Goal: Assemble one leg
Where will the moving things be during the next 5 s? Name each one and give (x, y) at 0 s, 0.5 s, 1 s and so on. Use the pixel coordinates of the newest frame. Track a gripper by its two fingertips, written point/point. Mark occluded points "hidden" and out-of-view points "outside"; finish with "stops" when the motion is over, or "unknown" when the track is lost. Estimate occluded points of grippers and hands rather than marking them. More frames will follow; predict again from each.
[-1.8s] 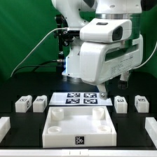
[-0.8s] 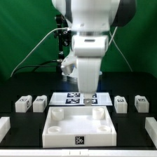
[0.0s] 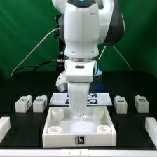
white square tabletop: (79, 127) (76, 127) (74, 128) (97, 131) (120, 135) stops
gripper: (80, 117)/(81, 106) (80, 112)/(81, 111) (80, 112)/(80, 111) (99, 114)/(99, 113) (117, 120)/(117, 119) (117, 123)/(116, 116) (117, 126)/(115, 114) (117, 126)/(115, 114) (121, 110)/(128, 100) (128, 104)/(147, 98) (133, 101)/(156, 98)

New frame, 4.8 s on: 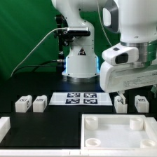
white table leg with tags: (142, 104) (142, 104) (142, 104) (142, 104) (142, 104) (142, 104) (143, 104) (140, 90) (145, 66) (146, 75) (148, 85)
gripper: (128, 103)/(150, 99) (135, 99)/outside (133, 101)/(156, 99) (134, 102)/(156, 102) (135, 103)/(154, 103) (140, 103)/(149, 103) (140, 103)/(149, 103) (136, 91)/(147, 90) (142, 54)/(154, 52) (134, 63)/(148, 62) (138, 66)/(154, 64)

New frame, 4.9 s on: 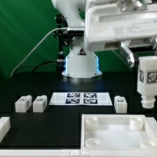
white table leg with tags: (148, 80) (149, 104) (150, 119) (150, 124) (150, 128) (150, 129) (150, 129) (150, 129) (150, 129) (150, 129) (151, 129)
gripper: (139, 63)/(154, 61) (140, 82)/(154, 81) (142, 105)/(155, 103) (141, 108)/(155, 106) (141, 115)/(155, 113) (138, 116)/outside (132, 117)/outside (132, 118)/outside (137, 117)/outside (138, 122)/outside (145, 121)/outside

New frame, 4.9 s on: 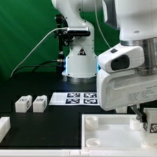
gripper: (145, 121)/outside (143, 121)/outside (145, 120)/outside (149, 120)/outside (144, 117)/outside (132, 123)/outside (140, 125)/outside (140, 124)/(155, 125) (141, 122)/(148, 127) (139, 120)/outside (133, 123)/outside

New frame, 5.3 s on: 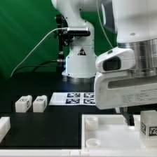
gripper: (134, 125)/outside (142, 123)/outside (147, 121)/(156, 126) (146, 121)/(156, 127) (135, 122)/outside (135, 124)/outside (143, 122)/outside (147, 120)/(153, 126) (149, 120)/(150, 127) (148, 114)/(152, 129) (145, 101)/outside

